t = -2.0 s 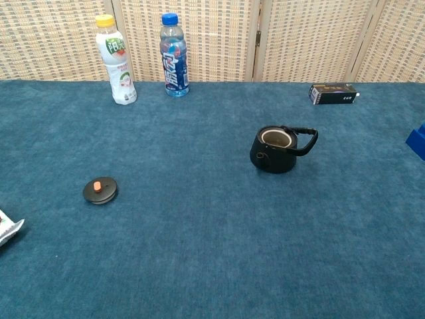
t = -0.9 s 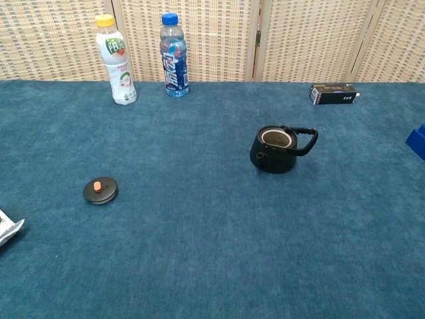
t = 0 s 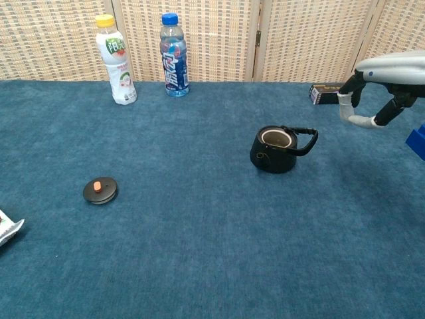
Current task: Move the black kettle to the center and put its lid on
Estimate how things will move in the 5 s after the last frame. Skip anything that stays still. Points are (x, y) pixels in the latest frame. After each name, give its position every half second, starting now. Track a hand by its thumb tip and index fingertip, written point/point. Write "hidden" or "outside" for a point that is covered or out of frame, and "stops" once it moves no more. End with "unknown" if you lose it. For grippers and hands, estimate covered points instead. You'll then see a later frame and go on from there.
right robot hand: (350, 119)/(345, 120) (333, 132)/(321, 122) (328, 151)/(309, 127) (316, 156)/(297, 132) (312, 162)/(294, 138) (310, 166)/(291, 141) (308, 168)/(290, 144) (308, 169)/(293, 147) (310, 170)/(298, 148) (309, 172)/(302, 150) (307, 171)/(303, 149)

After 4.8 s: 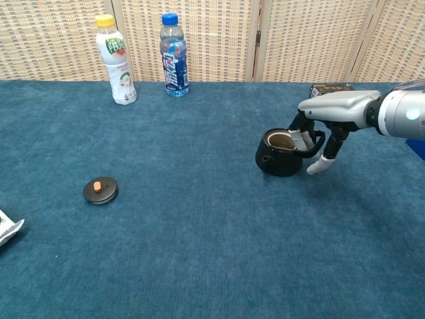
black kettle: (282, 152) (284, 152) (285, 152) (289, 152) (293, 153) (287, 154) (272, 153) (248, 150) (233, 151) (216, 152) (203, 156)
right robot hand: (308, 173)/(303, 150) (305, 169)/(301, 147) (299, 160)/(301, 141) (294, 151)/(299, 133) (286, 143)/(293, 125) (273, 138)/(282, 121) (254, 136)/(264, 120) (231, 131)/(242, 116) (211, 133)/(221, 118) (192, 136)/(202, 121) (179, 140)/(188, 123)

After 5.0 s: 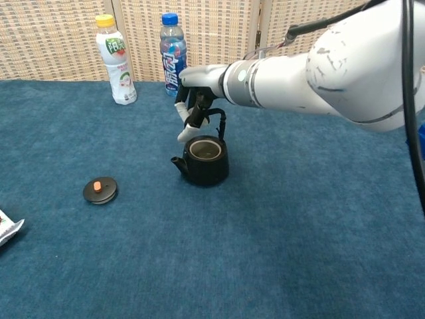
right robot hand: (179, 140)/(188, 123) (172, 142)/(182, 125) (182, 144)/(190, 126) (191, 145)/(197, 126) (195, 138)/(193, 118) (204, 129)/(195, 104) (231, 117)/(218, 88) (310, 102)/(291, 71) (394, 106)/(376, 76) outside outside

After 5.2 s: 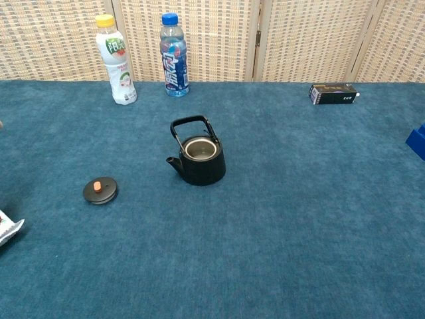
left robot hand: outside (0, 188)/(37, 142) (6, 194)/(44, 148) (29, 199)/(64, 154) (51, 183)/(83, 138) (50, 198)/(82, 158) (71, 204)/(101, 162) (83, 205)/(109, 165) (88, 205)/(110, 167) (92, 205)/(112, 171) (96, 207)/(112, 177)

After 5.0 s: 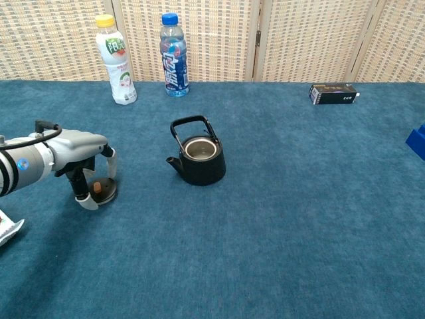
black lid with orange knob: (100, 190) (100, 191) (98, 192) (98, 189) (100, 182) (107, 169) (124, 161) (141, 151) (159, 144) (171, 136) (180, 132)
left robot hand: (96, 207)/(112, 177) (98, 209)/(112, 179) (97, 208)/(108, 180) (95, 205)/(108, 177) (97, 199)/(110, 169) (104, 186)/(117, 156) (120, 178)/(133, 147) (138, 168)/(150, 138) (155, 162)/(167, 130) (167, 154)/(180, 122) (173, 150)/(188, 118)

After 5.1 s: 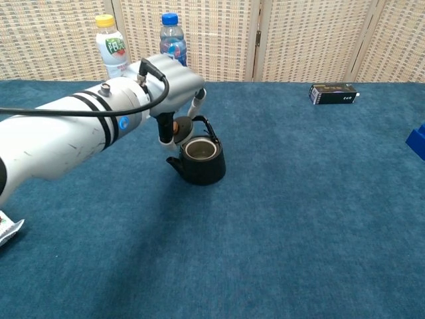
black lid with orange knob: (181, 131) (194, 132) (200, 134) (195, 134) (192, 137) (200, 146) stops
left robot hand: (175, 149)/(190, 118) (187, 152)/(203, 120) (193, 153)/(208, 122) (187, 152)/(203, 122) (181, 153)/(199, 124) (181, 153)/(201, 121) (172, 154)/(190, 126) (172, 154)/(187, 137) stops

